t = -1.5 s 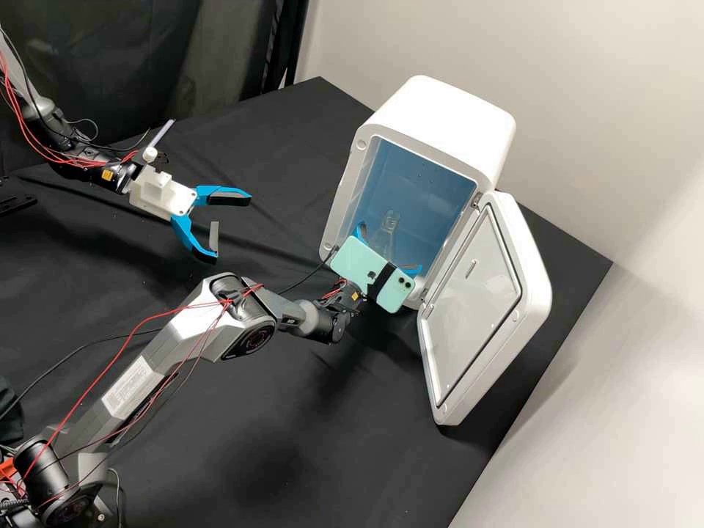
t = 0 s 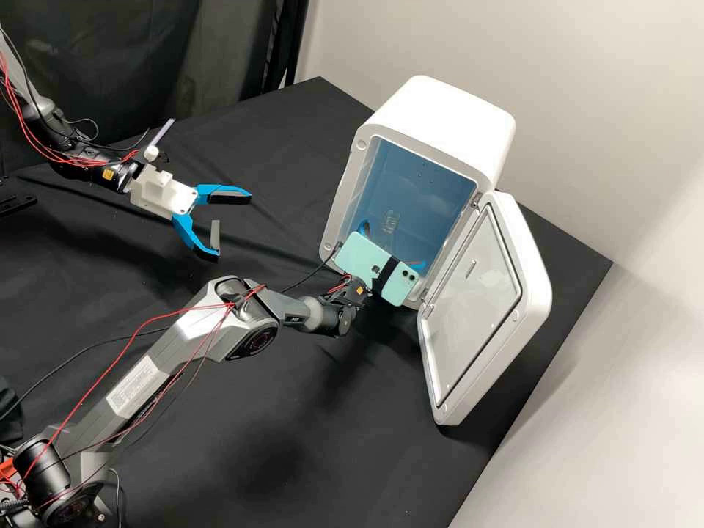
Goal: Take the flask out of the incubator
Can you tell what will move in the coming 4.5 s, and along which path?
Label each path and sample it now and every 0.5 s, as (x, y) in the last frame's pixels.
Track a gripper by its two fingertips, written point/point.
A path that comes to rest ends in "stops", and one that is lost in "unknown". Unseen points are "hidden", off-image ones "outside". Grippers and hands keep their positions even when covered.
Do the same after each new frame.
right gripper: (365, 219)/(426, 263) (366, 222)/(426, 264) (367, 223)/(427, 265) (368, 223)/(428, 265) (369, 226)/(426, 266) (375, 228)/(418, 255) (380, 230)/(413, 251) (382, 229)/(412, 250) (377, 230)/(408, 251) (373, 232)/(403, 252)

